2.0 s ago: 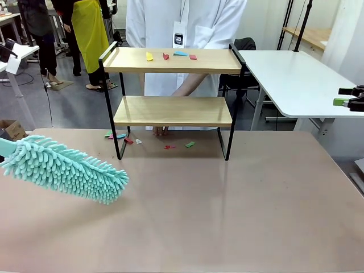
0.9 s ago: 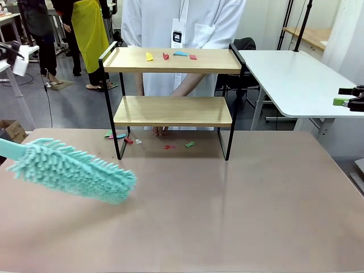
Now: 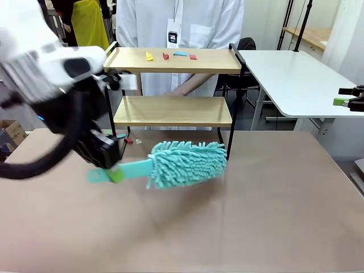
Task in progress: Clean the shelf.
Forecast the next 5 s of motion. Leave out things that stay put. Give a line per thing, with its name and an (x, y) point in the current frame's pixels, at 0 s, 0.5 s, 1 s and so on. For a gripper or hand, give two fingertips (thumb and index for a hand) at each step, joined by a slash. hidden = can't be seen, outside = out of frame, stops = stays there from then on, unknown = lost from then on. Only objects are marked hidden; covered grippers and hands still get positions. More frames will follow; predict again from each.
turquoise microfiber duster: (162, 167) (179, 166) (191, 162) (199, 156) (205, 153) (210, 150) (212, 151) (213, 154) (204, 156) (178, 156) (152, 157)
robot's left gripper: (116, 179)/(112, 177) (155, 186)/(150, 185) (160, 186)/(155, 186) (188, 176)/(183, 177) (206, 174)/(201, 175) (207, 172)/(203, 173) (214, 176)/(209, 177) (220, 182)/(215, 183) (211, 185)/(207, 186) (188, 186)/(184, 187) (158, 186)/(154, 188)

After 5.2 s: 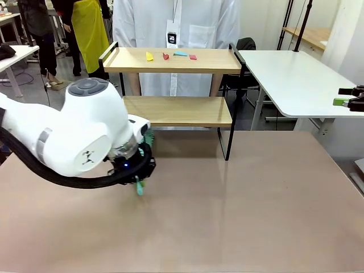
turquoise microfiber duster: (142, 157) (133, 153) (134, 149) (134, 145) (141, 145) (145, 144) (134, 150) (119, 159) (85, 165) (55, 166) (55, 164)
robot's left gripper: (143, 185)/(139, 187) (123, 182)/(118, 183) (124, 183)/(120, 184) (135, 168)/(131, 169) (133, 165)/(129, 166) (118, 160)/(114, 159) (97, 169)/(95, 168) (61, 170)/(61, 168) outside outside outside

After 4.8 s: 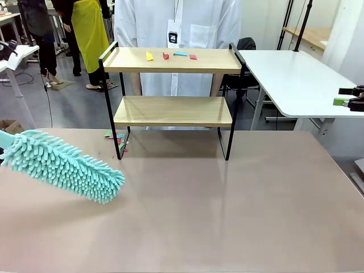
turquoise microfiber duster: (55, 164) (55, 164) (55, 164) (55, 164) (55, 165) (57, 159) (59, 152) (107, 87) (181, 16) (222, 2) (221, 7)
hand on the left: outside outside (169, 39)/(164, 43) (173, 40)/(165, 45) (174, 44)/(165, 48) (173, 45)/(166, 48) (173, 44)/(166, 47) (173, 39)/(168, 43) (161, 84)/(157, 92) outside outside

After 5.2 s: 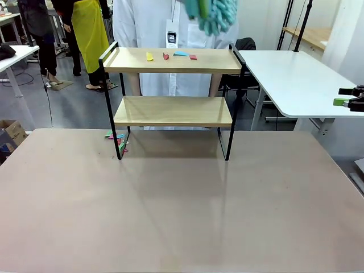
turquoise microfiber duster: (212, 10) (227, 28) (230, 40) (228, 50) (218, 49) (188, 45) (143, 45) (95, 30) (81, 13) (83, 9) (96, 7)
yellow paper scrap: (149, 56) (149, 56) (149, 56) (149, 56) (149, 56) (149, 56) (126, 61) (111, 63) stops
folded red paper scrap: (166, 56) (166, 56) (166, 56) (166, 56) (166, 56) (161, 56) (128, 58) (92, 111) (81, 167) (80, 181) (80, 181)
blue paper scrap: (180, 53) (180, 53) (180, 53) (180, 53) (180, 53) (165, 52) hidden (149, 146) (150, 147) stops
square red paper scrap: (193, 57) (193, 57) (193, 57) (193, 57) (193, 57) hidden hidden (109, 57) stops
robot's left gripper: (208, 17)/(200, 18) (231, 42)/(224, 43) (246, 63)/(240, 64) (243, 69)/(237, 71) (229, 69)/(223, 70) (198, 64)/(193, 65) (153, 63)/(148, 63) (102, 59)/(96, 59) (84, 20)/(77, 20) (84, 25)/(78, 24) (103, 17)/(96, 17)

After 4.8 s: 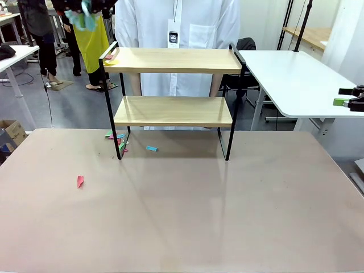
turquoise microfiber duster: (83, 11) (116, 2) (134, 10) (132, 10) (129, 44) (125, 79) (122, 114) (108, 141) (94, 167) (88, 178) (88, 178)
robot's left gripper: (91, 24)/(84, 24) (119, 10)/(113, 11) (133, 23)/(127, 26) (132, 22)/(126, 25) (134, 23)/(129, 26) (86, 55)/(83, 56) (41, 103)/(41, 100) (7, 131)/(10, 127) (8, 147)/(11, 143) stops

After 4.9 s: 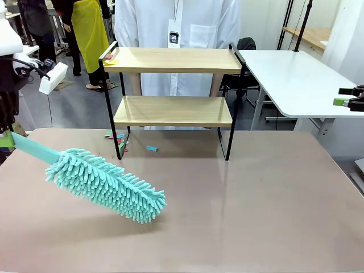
turquoise microfiber duster: (88, 178) (88, 178) (104, 180) (151, 169) (160, 162) (170, 157) (181, 154) (182, 151) (180, 150) stops
robot's left gripper: (8, 145)/(11, 142) (8, 145)/(11, 142) (22, 149)/(25, 145) (70, 159)/(72, 155) (88, 160)/(90, 156) (89, 163)/(91, 159) (107, 162)/(108, 159) stops
robot's right gripper: (340, 93)/(335, 101) (340, 93)/(335, 101) (335, 82)/(336, 92) (322, 82)/(343, 90) (281, 108)/(298, 116) (280, 111)/(297, 118) (253, 118)/(263, 130) (241, 123)/(250, 136) (231, 141)/(238, 154) (223, 149)/(226, 154) (223, 151)/(223, 152)

